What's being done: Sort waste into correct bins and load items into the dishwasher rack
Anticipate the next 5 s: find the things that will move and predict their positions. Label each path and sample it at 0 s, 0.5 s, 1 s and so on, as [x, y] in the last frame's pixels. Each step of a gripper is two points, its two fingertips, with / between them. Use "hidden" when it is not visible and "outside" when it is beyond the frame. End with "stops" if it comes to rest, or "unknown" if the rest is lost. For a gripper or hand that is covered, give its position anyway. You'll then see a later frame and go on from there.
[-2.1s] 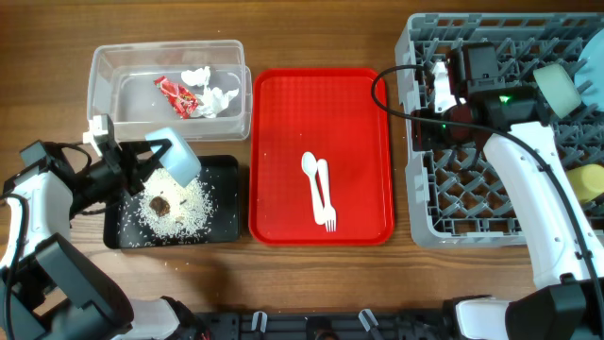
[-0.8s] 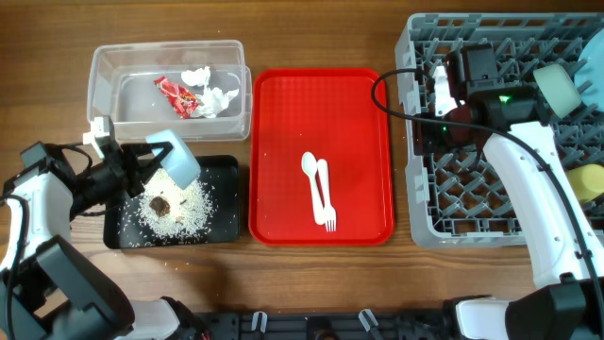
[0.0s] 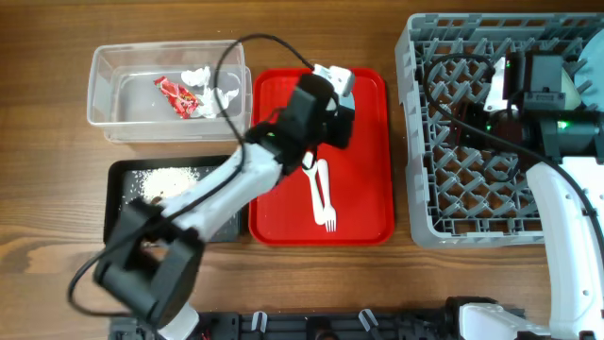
light blue bowl: [340, 110] [339, 123] [342, 121] [346, 119] [360, 107] [420, 51] [501, 24] [549, 50] [526, 54] [492, 73] hidden
robot's left gripper: [351, 111]/[351, 111] [338, 122]/[354, 127] [252, 139]/[287, 142] [233, 147]/[272, 148] stops
robot's right gripper: [452, 124]/[486, 131] [450, 118]/[486, 124] [400, 90]/[432, 91] [366, 101]/[389, 103] [372, 116]/[373, 116] [424, 52]/[425, 52] [568, 3]/[568, 3] [564, 44]/[564, 44] [538, 48]/[538, 47] [485, 75]/[501, 69] [410, 89]/[444, 80]

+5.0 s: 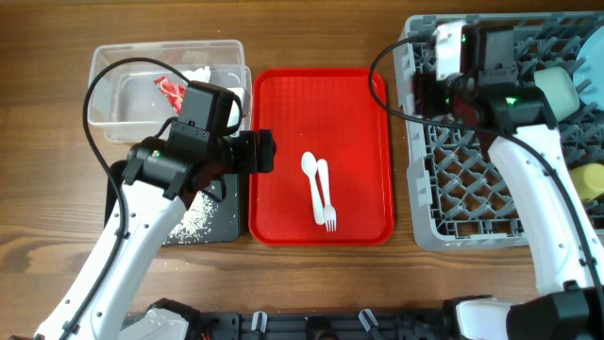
white plastic fork: [327, 195] [327, 195] [327, 195] [333, 195] [340, 195] [351, 186] hidden hidden [431, 146] stops
robot's left gripper: [230, 147]/[275, 148] [162, 163]/[206, 139] [138, 168]/[178, 137] stops
robot's right gripper: [410, 89]/[444, 80] [323, 181]/[352, 174] [324, 213]/[349, 210] [335, 216]/[351, 214] [340, 216]/[349, 215] [342, 208]/[351, 207] [428, 150]/[438, 151] [431, 162]/[442, 161] [391, 140]/[417, 136] [312, 181]/[339, 172] [314, 183]/[331, 179]

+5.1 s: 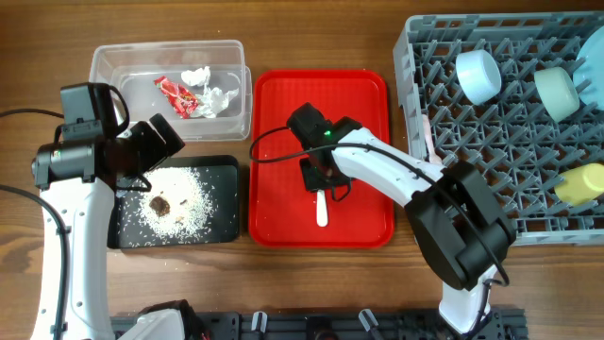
white plastic spoon: [320, 190] [327, 190] [396, 146] [439, 151] stops
robot's left gripper: [139, 169]/[178, 139] [139, 169]/[178, 139] [139, 169]/[178, 139] [139, 169]/[178, 139] [155, 148]/[197, 126] [177, 191]/[223, 178] [152, 203]/[205, 201] [157, 218]/[209, 215] stops
robot's right gripper: [317, 183]/[330, 179] [325, 184]/[326, 183] [421, 111]/[422, 111] [432, 143]/[438, 142] [408, 106]/[446, 103] [407, 129]/[453, 124] [420, 163]/[473, 151] [415, 154]/[465, 142] [419, 172]/[475, 156] [415, 180]/[467, 168] [415, 179]/[467, 168]

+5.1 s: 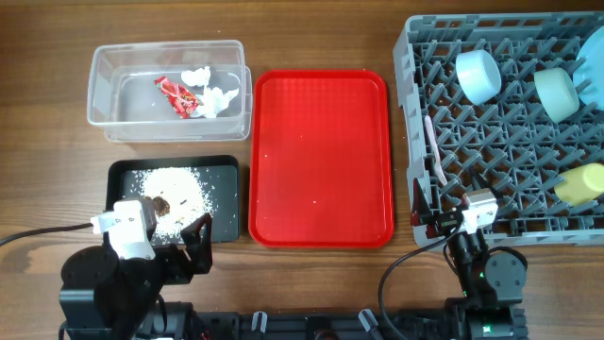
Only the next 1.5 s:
robot's left gripper: [157, 219]/[209, 216] [146, 205]/[197, 199] [143, 173]/[194, 172] [156, 182]/[202, 178]

